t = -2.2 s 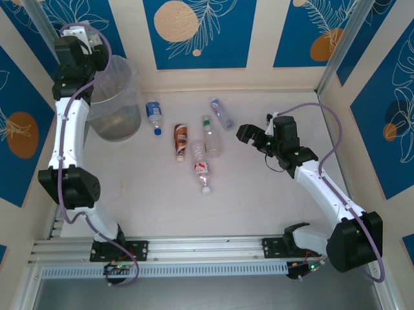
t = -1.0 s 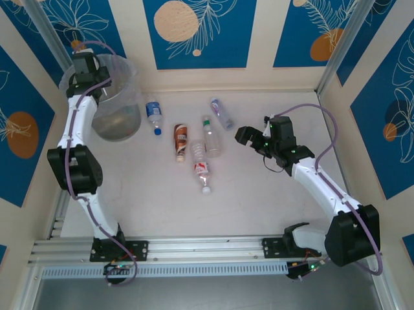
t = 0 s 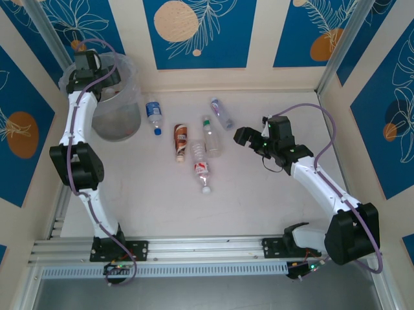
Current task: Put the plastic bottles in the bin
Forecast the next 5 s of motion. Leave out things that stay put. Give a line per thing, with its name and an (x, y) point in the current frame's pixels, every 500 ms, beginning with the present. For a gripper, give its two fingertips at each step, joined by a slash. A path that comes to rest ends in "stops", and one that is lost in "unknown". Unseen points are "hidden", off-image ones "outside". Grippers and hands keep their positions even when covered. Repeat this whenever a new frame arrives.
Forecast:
brown coffee bottle: (180, 141) (180, 141) (180, 141) (180, 141) (180, 141) (180, 141) (180, 141) (181, 142) (181, 143) (179, 141) (177, 133)
robot's left gripper: (90, 80)/(112, 74) (95, 71)/(118, 64) (120, 68)/(144, 64) (143, 93)/(167, 91) (153, 128)/(174, 127) (166, 145)/(184, 145) (171, 157)/(186, 157) (172, 156)/(185, 156) (173, 155)/(183, 156) (174, 155)/(181, 155) (173, 148)/(180, 148)
robot's right gripper: (237, 136)/(255, 144) (235, 137)/(253, 145) (227, 141)/(246, 148) (230, 142)/(248, 150) (230, 140)/(249, 148) (230, 139)/(249, 147) (230, 139)/(249, 147) (230, 139)/(249, 148) (230, 139)/(249, 148) (230, 139)/(249, 148) (220, 140)/(238, 145)

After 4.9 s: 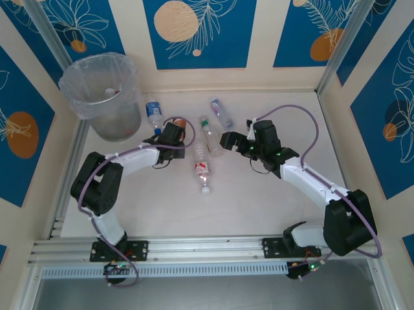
brown coffee bottle: (178, 136) (175, 124) (169, 109) (146, 95) (111, 77) (93, 66) (86, 61) (84, 64) (91, 88) (95, 100) (96, 101)
robot's left gripper: (173, 150)/(180, 150) (171, 141)/(179, 141) (167, 131)/(175, 131) (144, 113)/(153, 113) (113, 104)/(122, 101) (97, 88)/(105, 84) (82, 75)/(91, 74) (78, 84)/(87, 84) (75, 82)/(90, 82) (80, 84)/(102, 80) (92, 79)/(113, 69)
robot's right gripper: (223, 139)/(240, 145) (215, 141)/(233, 143) (212, 143)/(231, 140) (214, 139)/(234, 137) (213, 142)/(232, 138) (213, 142)/(233, 136) (216, 147)/(235, 141) stops

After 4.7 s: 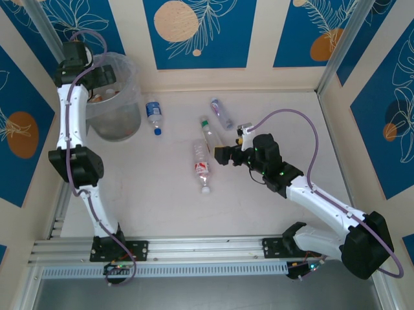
blue-label bottle with blue cap: (154, 114) (154, 114) (154, 114) (154, 114) hidden hidden (154, 114) (154, 114) (155, 114) (158, 112) (165, 108)
robot's left gripper: (85, 83)/(108, 76) (100, 76)/(119, 64) (145, 95)/(167, 91) (152, 119)/(175, 118) (155, 130)/(177, 129) (151, 136)/(169, 135) (153, 131)/(167, 129) (154, 134)/(163, 132) (156, 134)/(162, 133) (159, 136)/(164, 136) (165, 137)/(171, 137)
robot's right gripper: (217, 147)/(236, 141) (218, 146)/(238, 141) (220, 145)/(240, 143) (226, 145)/(245, 145) (228, 145)/(248, 145) (229, 145)/(249, 146) (230, 146)/(251, 147) (233, 144)/(253, 146) (234, 144)/(254, 146) (235, 143)/(255, 145) (232, 143)/(251, 145)

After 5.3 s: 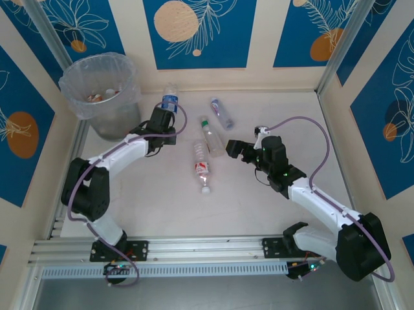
blue-label bottle with blue cap: (169, 106) (167, 90) (146, 76) (114, 67) (96, 68) (94, 77) (97, 85) (101, 93) (104, 96) stops
robot's left gripper: (165, 134)/(171, 134) (163, 127)/(169, 128) (146, 111)/(153, 111) (120, 100)/(126, 97) (114, 95)/(118, 90) (123, 88)/(124, 82) (122, 86)/(122, 73) (117, 81)/(117, 55) (115, 84)/(123, 61) (132, 81)/(150, 66) (149, 104)/(168, 95)
robot's right gripper: (230, 142)/(248, 145) (228, 141)/(246, 144) (229, 142)/(247, 144) (229, 142)/(247, 144) (229, 141)/(248, 144) (231, 139)/(250, 142) (232, 140)/(251, 143) (234, 141)/(253, 144) (231, 144)/(250, 148) (218, 153)/(238, 154) (210, 175)/(229, 172)

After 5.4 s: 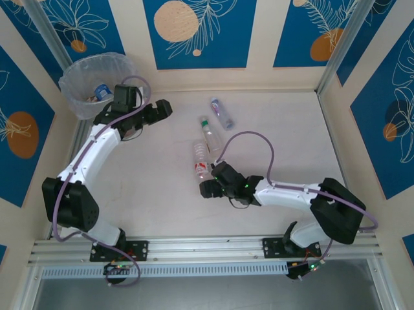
red-label bottle with white cap: (202, 165) (199, 165) (198, 157) (198, 143) (194, 143) (192, 145) (193, 144) (193, 142) (186, 121) (170, 88) (146, 65)
robot's left gripper: (151, 119)/(170, 110) (147, 124)/(167, 116) (154, 122)/(175, 125) (191, 118)/(195, 145) (193, 129)/(189, 154) (191, 138)/(188, 156) (193, 140)/(190, 155) (194, 136)/(192, 151) (185, 115)/(188, 129) (166, 88)/(176, 99) (141, 62)/(155, 69)
robot's right gripper: (204, 187)/(221, 183) (204, 193)/(215, 189) (209, 182)/(214, 179) (217, 159)/(220, 154) (215, 162)/(218, 156) (215, 161)/(217, 154) (214, 164)/(219, 148) (225, 154)/(239, 131) (238, 136)/(258, 122) (237, 133)/(256, 123) (231, 135)/(248, 127)

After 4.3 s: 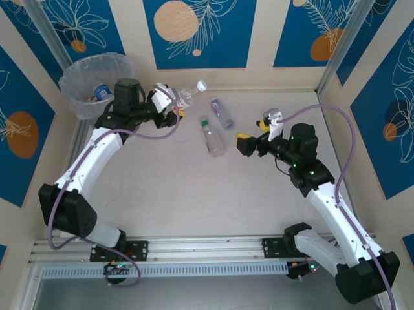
red-label bottle with white cap: (178, 103) (158, 67) (128, 62) (99, 57) (77, 58) (85, 82) (86, 88) stops
robot's left gripper: (176, 99)/(183, 112) (152, 70)/(165, 79) (120, 45)/(136, 50) (96, 49)/(112, 49) (68, 67)/(86, 63) (54, 73)/(80, 63) (72, 76)/(96, 67) (87, 86)/(111, 73) (116, 103)/(138, 93) (121, 113)/(143, 104) (123, 115)/(144, 108)
robot's right gripper: (238, 134)/(257, 123) (233, 135)/(250, 127) (230, 136)/(247, 128) (230, 137)/(247, 130) (230, 139)/(248, 132) (230, 143)/(248, 137) (233, 141)/(252, 141) (227, 138)/(247, 139) (210, 134)/(230, 134) (205, 148)/(225, 144) (206, 152)/(223, 148)

